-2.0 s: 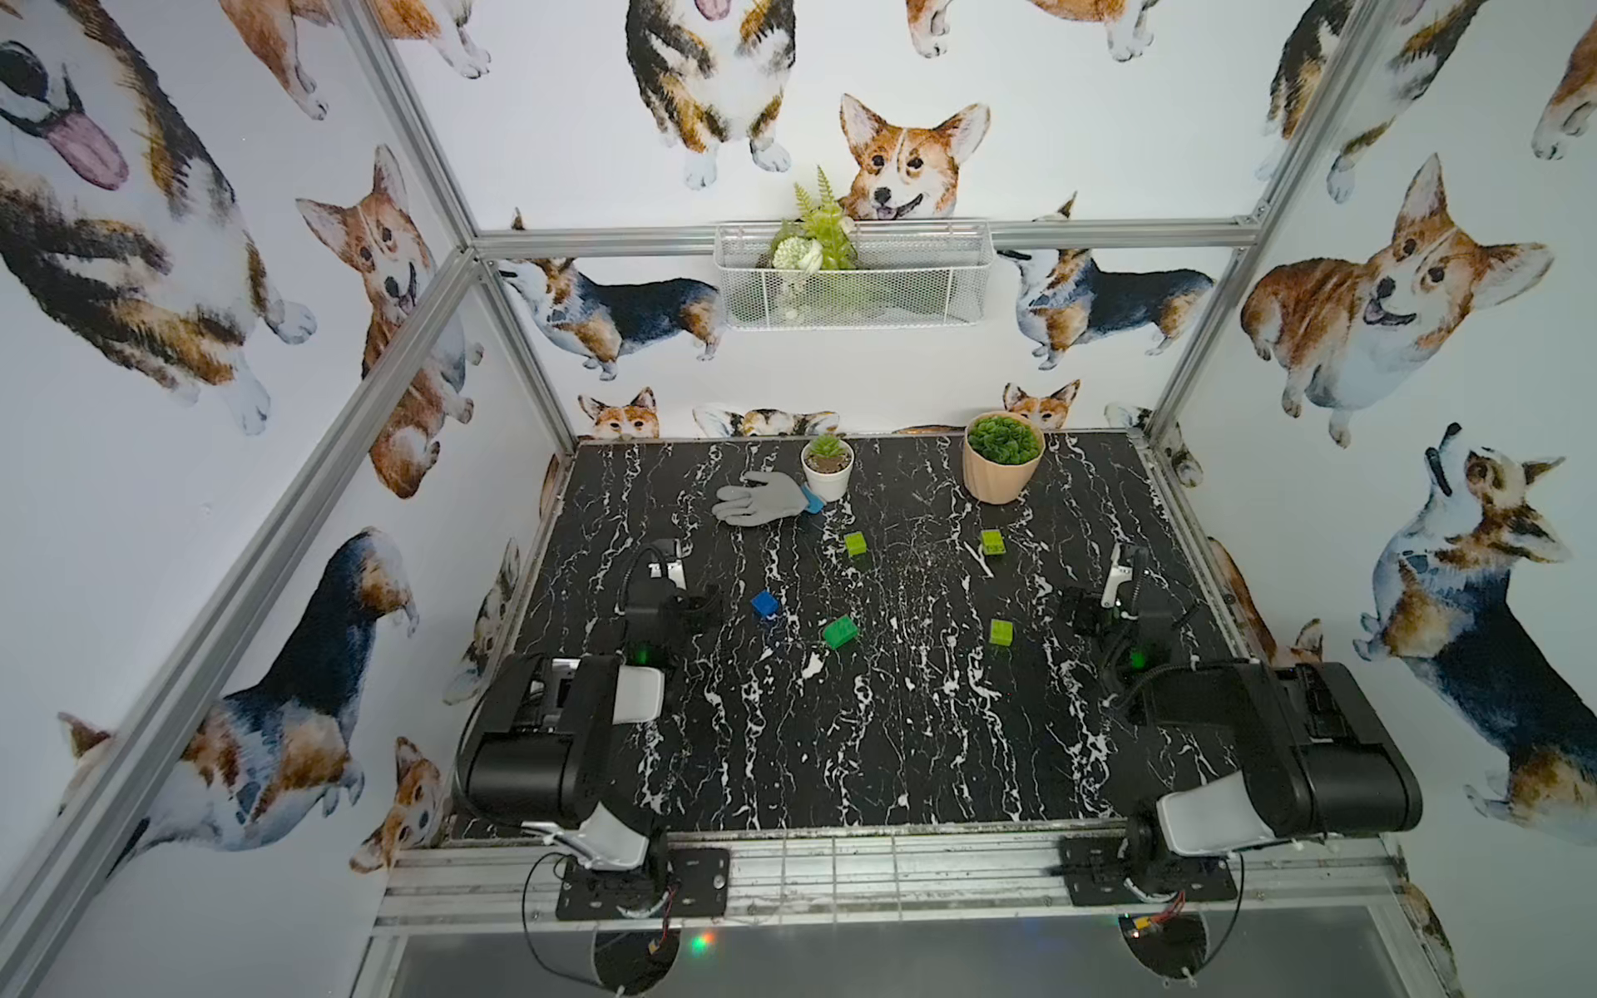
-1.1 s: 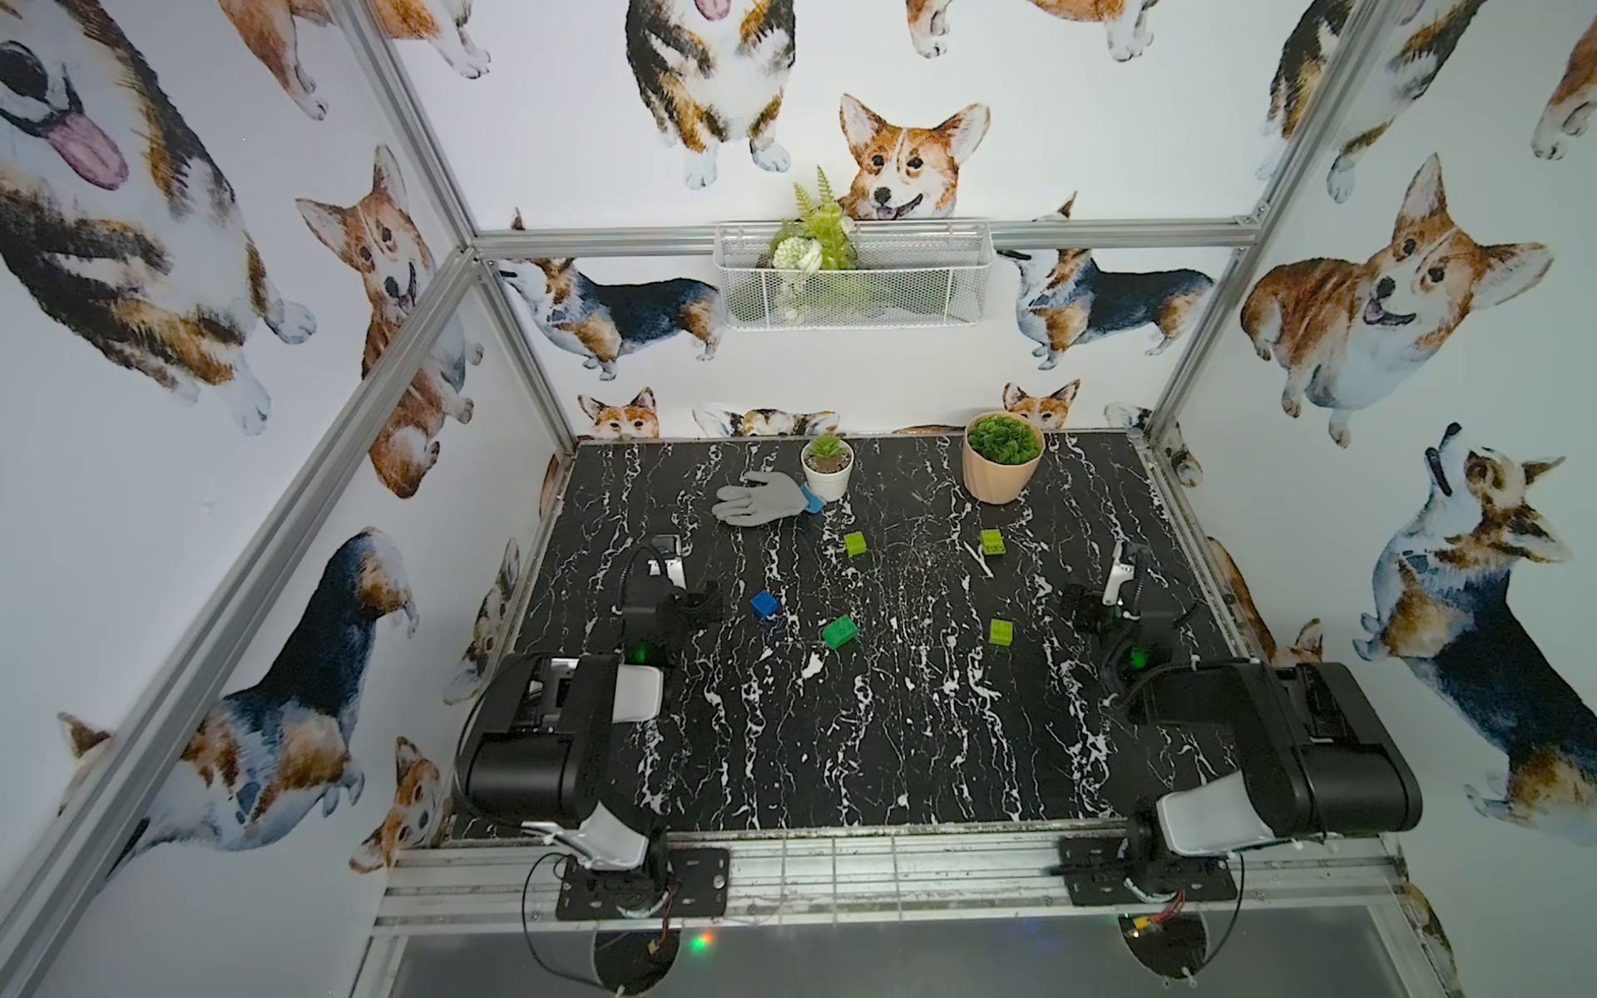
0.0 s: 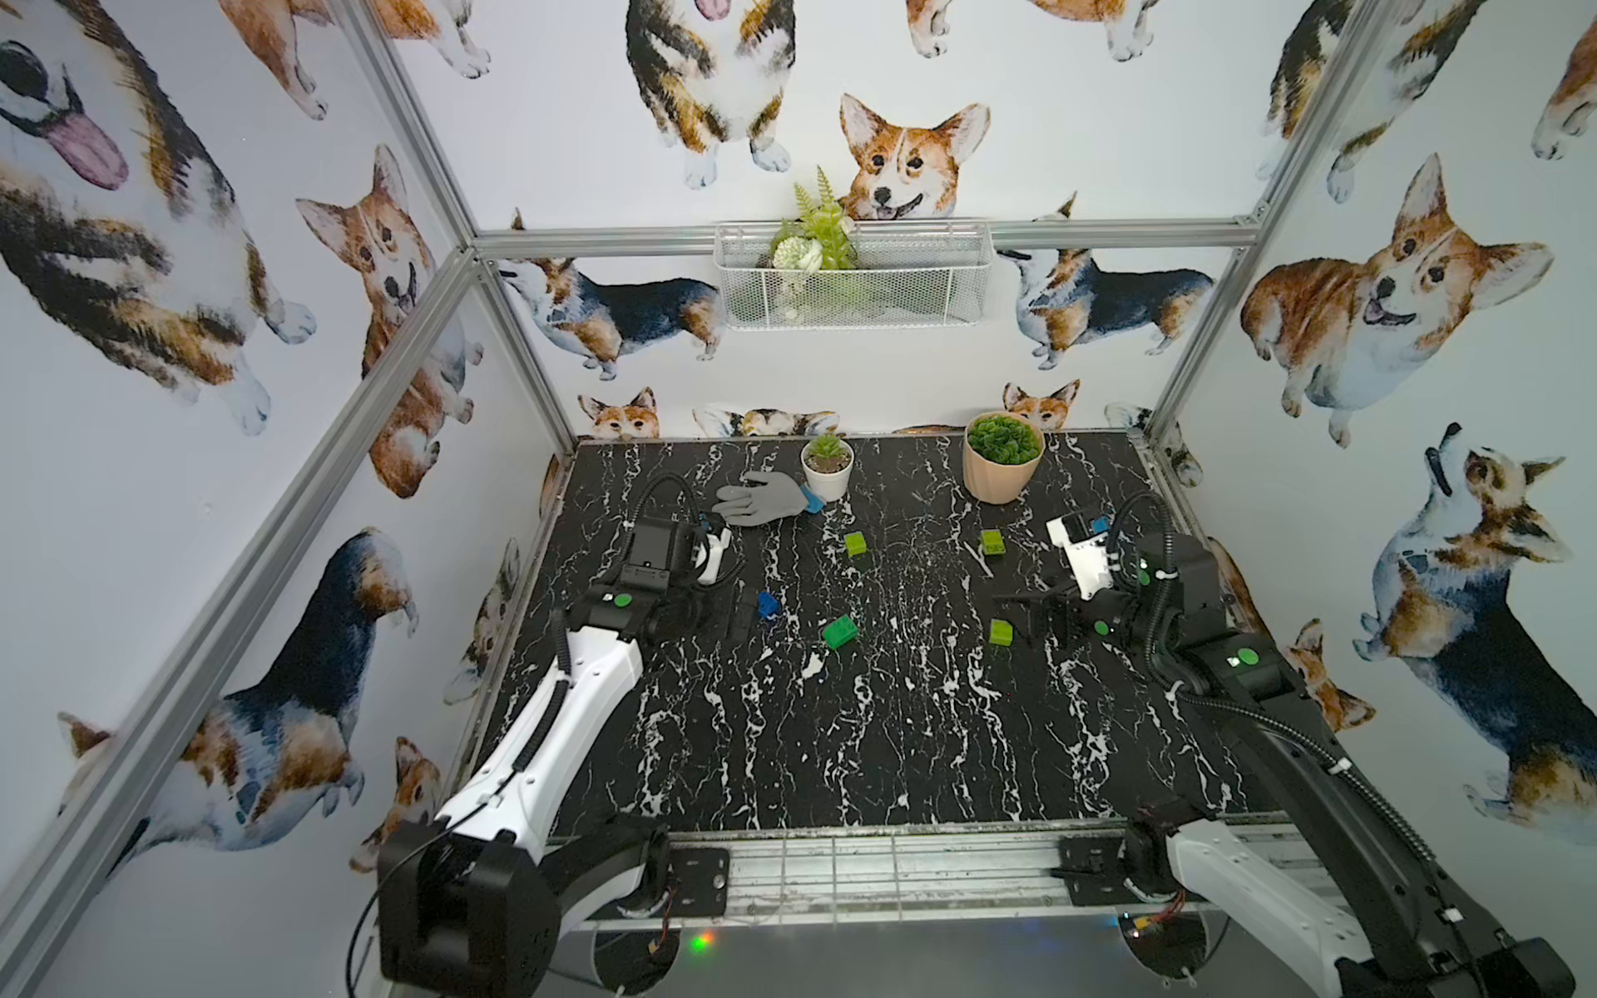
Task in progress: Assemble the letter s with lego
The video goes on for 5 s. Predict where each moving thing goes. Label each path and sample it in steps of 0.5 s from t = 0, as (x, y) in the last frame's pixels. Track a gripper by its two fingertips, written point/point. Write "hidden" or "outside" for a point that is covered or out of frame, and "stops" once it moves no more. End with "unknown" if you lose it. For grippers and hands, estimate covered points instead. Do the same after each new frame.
left gripper: (711, 641)/(741, 641) (749, 627)/(776, 633) (778, 629)/(804, 636) (806, 630)/(831, 639) (824, 630)/(849, 638) (837, 625)/(863, 626) (848, 621)/(876, 619) (843, 621)/(875, 619) (793, 615)/(827, 620) (746, 596)/(779, 604) (748, 598)/(778, 604)
right gripper: (1001, 606)/(1026, 636) (977, 633)/(1003, 658) stops

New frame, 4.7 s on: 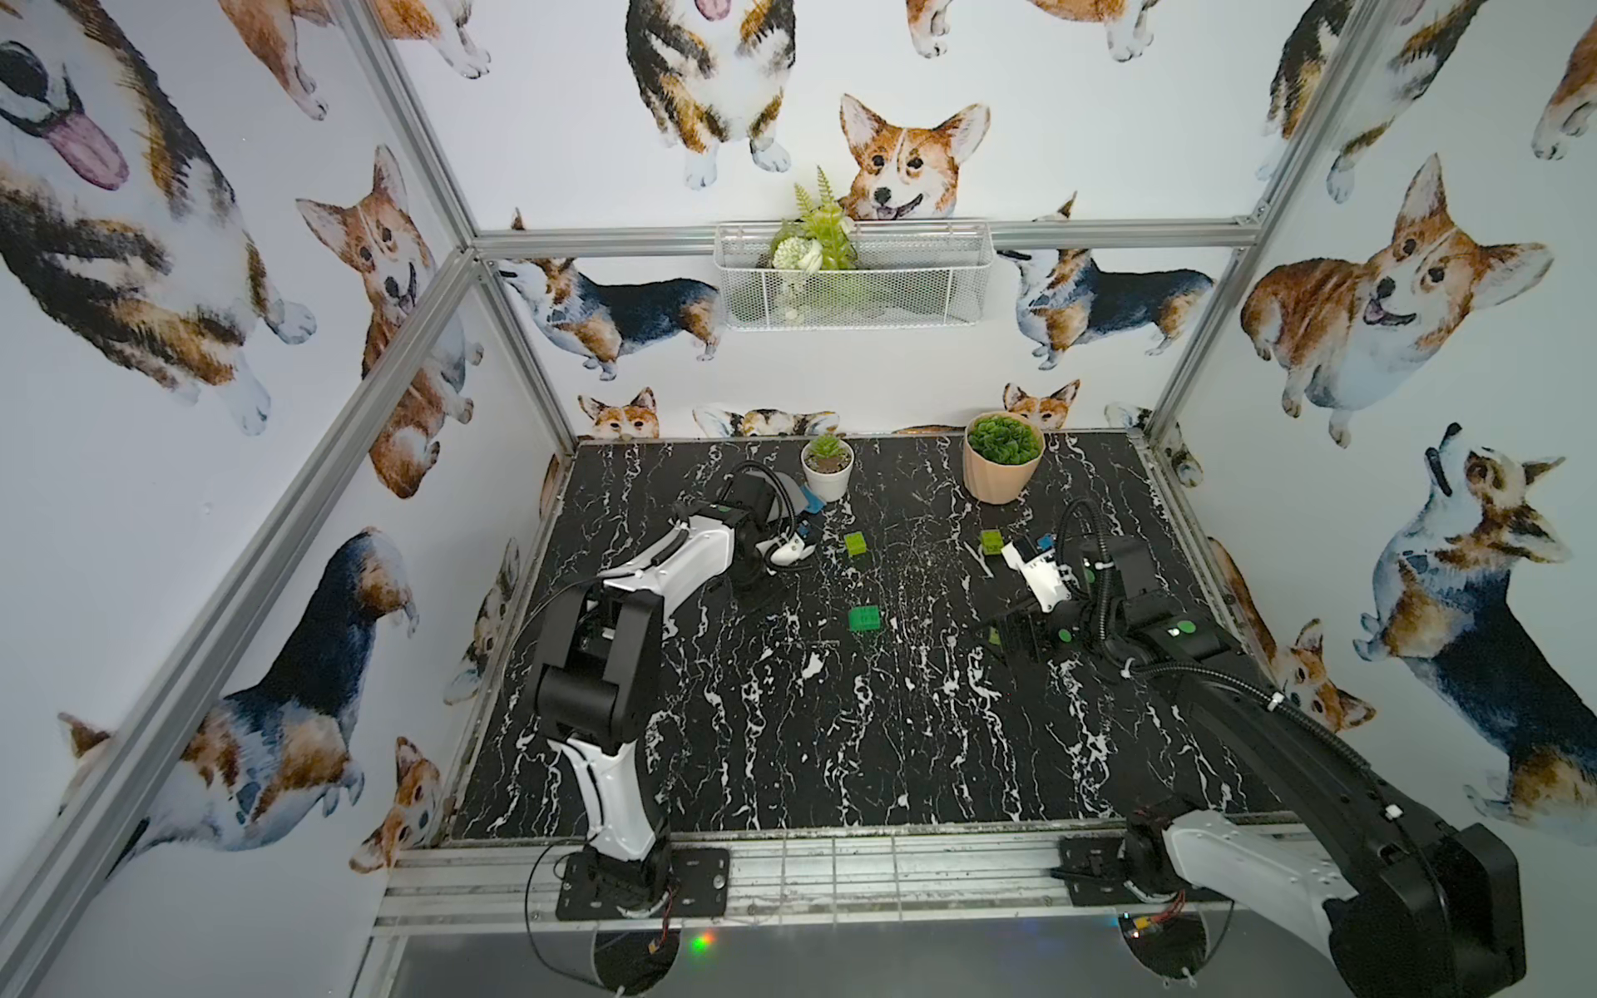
left gripper: (746, 596)/(779, 604) (749, 599)/(777, 604) (751, 601)/(776, 604) (766, 600)/(791, 601) (806, 601)/(831, 600) (851, 607)/(876, 605) (868, 612)/(893, 610) stops

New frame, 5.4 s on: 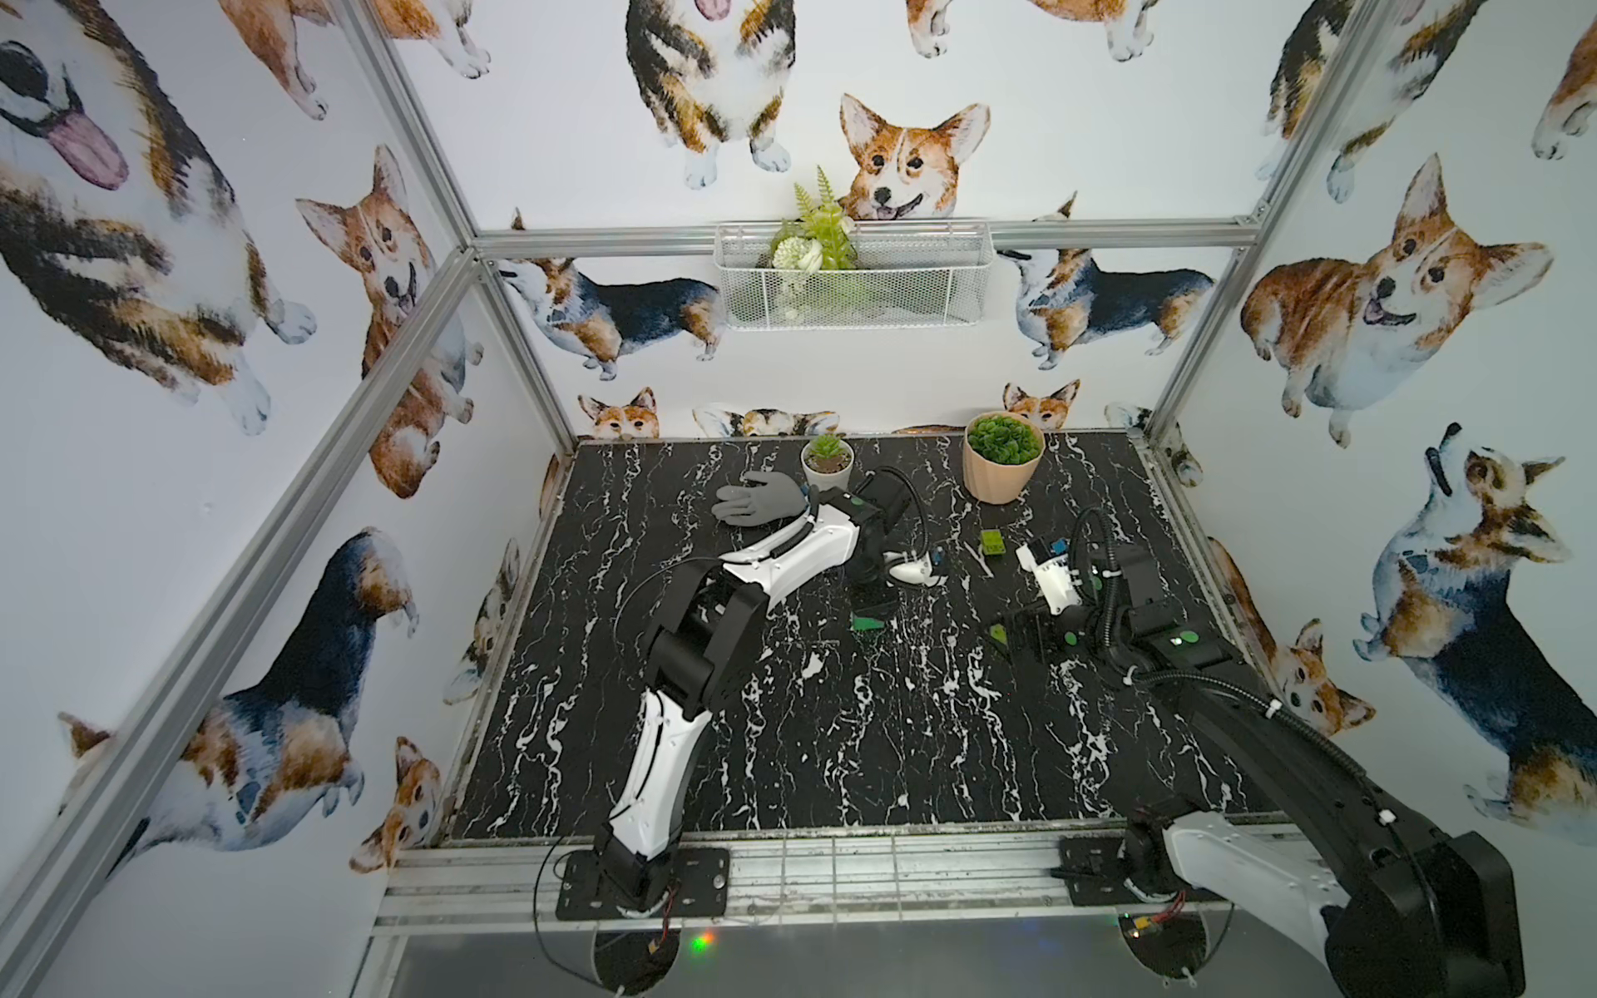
left gripper: (866, 611)/(898, 609) (858, 586)/(891, 584) (840, 558)/(873, 555) (838, 553)/(870, 550) (839, 548)/(868, 546) (841, 546)/(866, 543) (843, 551)/(868, 548) (845, 584)/(870, 582) (851, 605)/(876, 602) stops

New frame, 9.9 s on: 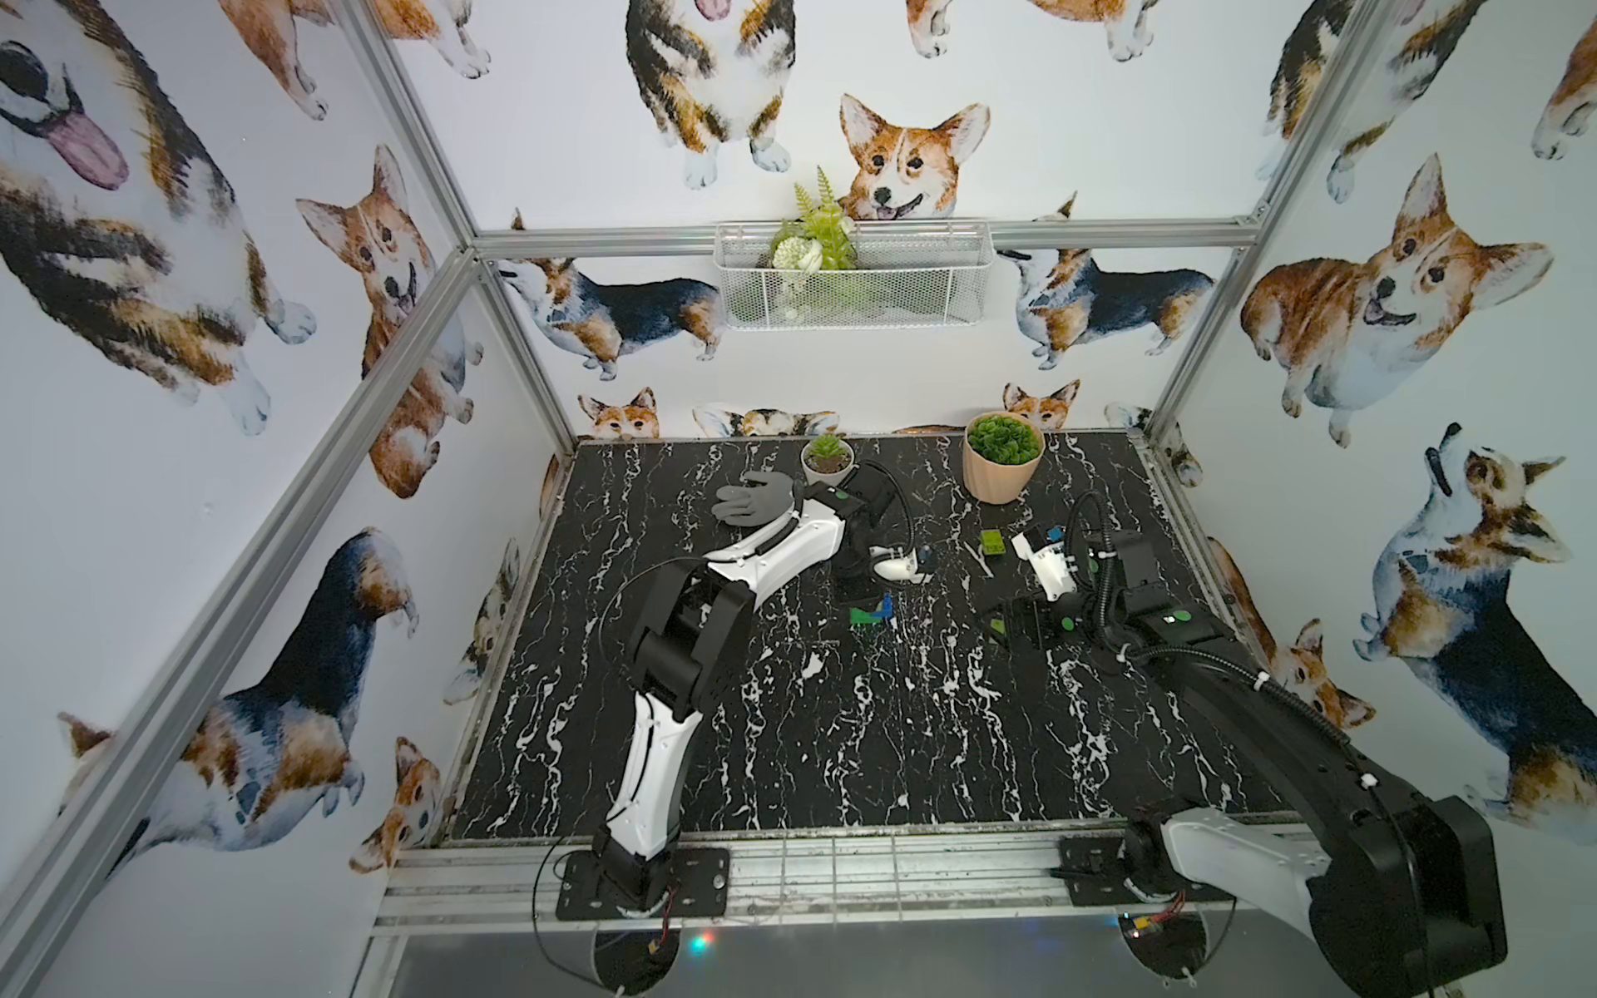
lime green lego brick: (1001, 631) (1001, 631) (1001, 631) (1001, 631) (1001, 631) (1001, 631) hidden hidden hidden hidden (941, 604)
left gripper: (858, 599)/(883, 596) (856, 599)/(883, 596) (846, 589)/(877, 586) (821, 606)/(854, 600) (788, 624)/(820, 623) (761, 636)/(794, 641) (759, 641)/(791, 646) (756, 639)/(789, 644) (748, 636)/(781, 641) stops
right gripper: (978, 614)/(1008, 641) (978, 614)/(1008, 641) (978, 610)/(1010, 635) (990, 607)/(1027, 628) (995, 608)/(1032, 618) (986, 629)/(1023, 629) (988, 639)/(1016, 636) (968, 621)/(993, 621) (929, 609)/(956, 609) (936, 599)/(971, 598) (984, 557)/(1019, 554)

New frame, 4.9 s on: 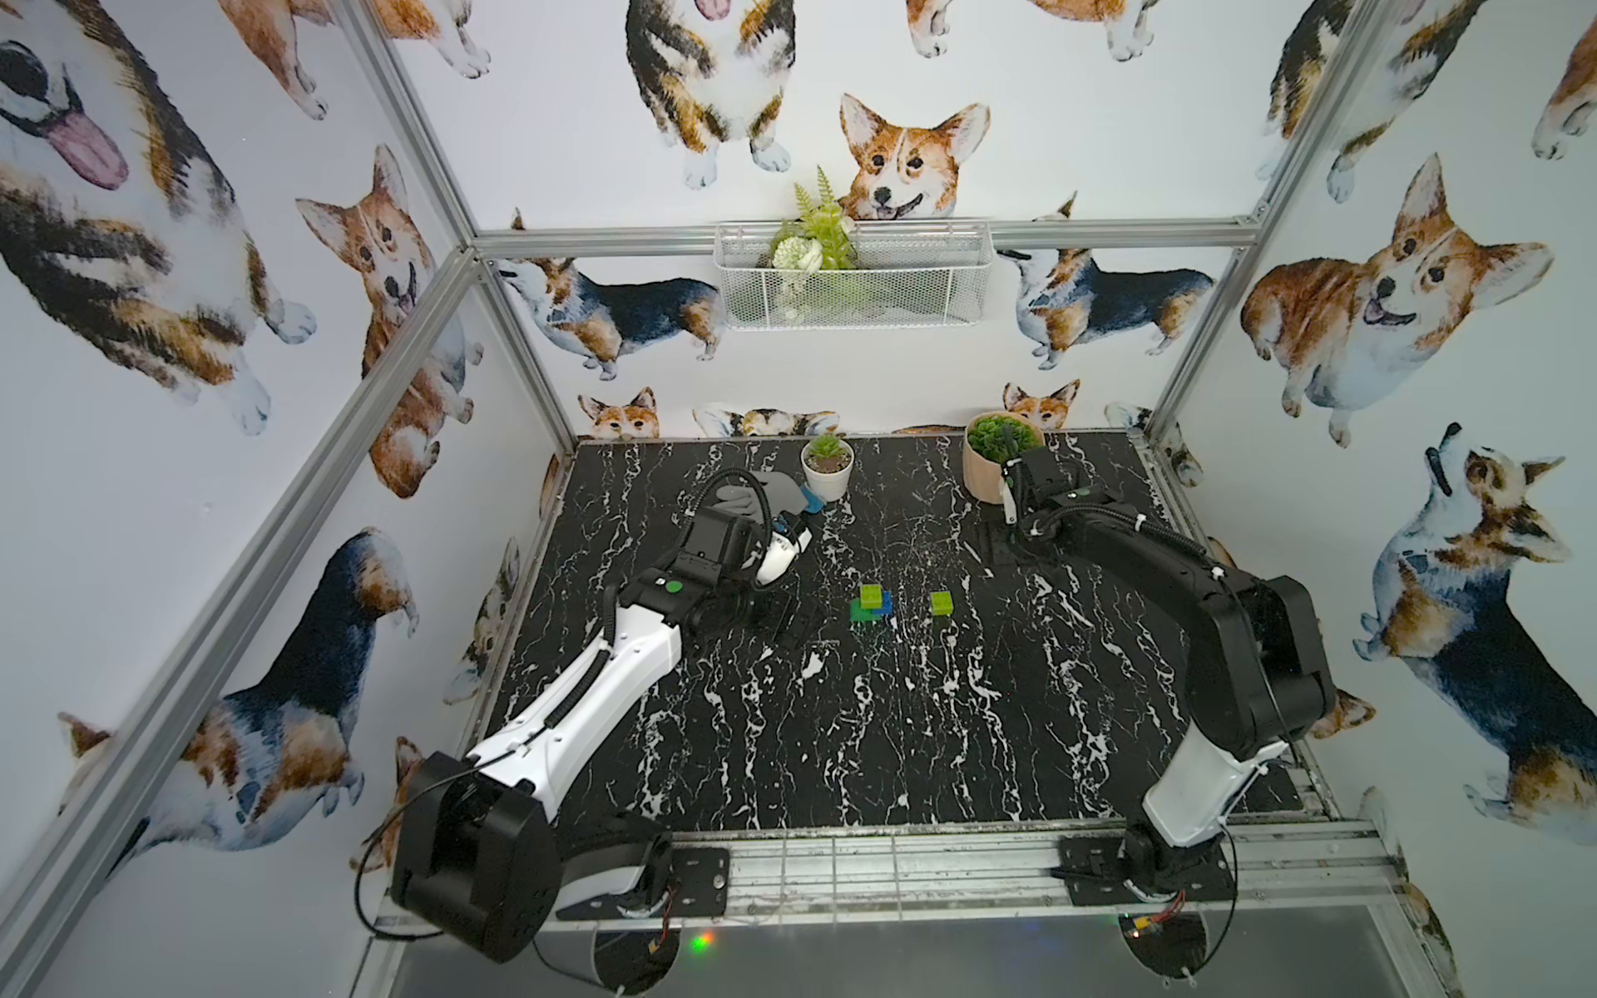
lime green lego brick: hidden (991, 541) hidden hidden hidden (963, 589) (959, 589) (953, 590) stops
right gripper: (986, 559)/(1021, 556) (979, 548)/(1012, 546) (980, 544)/(1007, 544) (981, 544)/(1006, 544) (975, 557)/(992, 564) (968, 572)/(975, 589) (962, 579)/(965, 599) stops

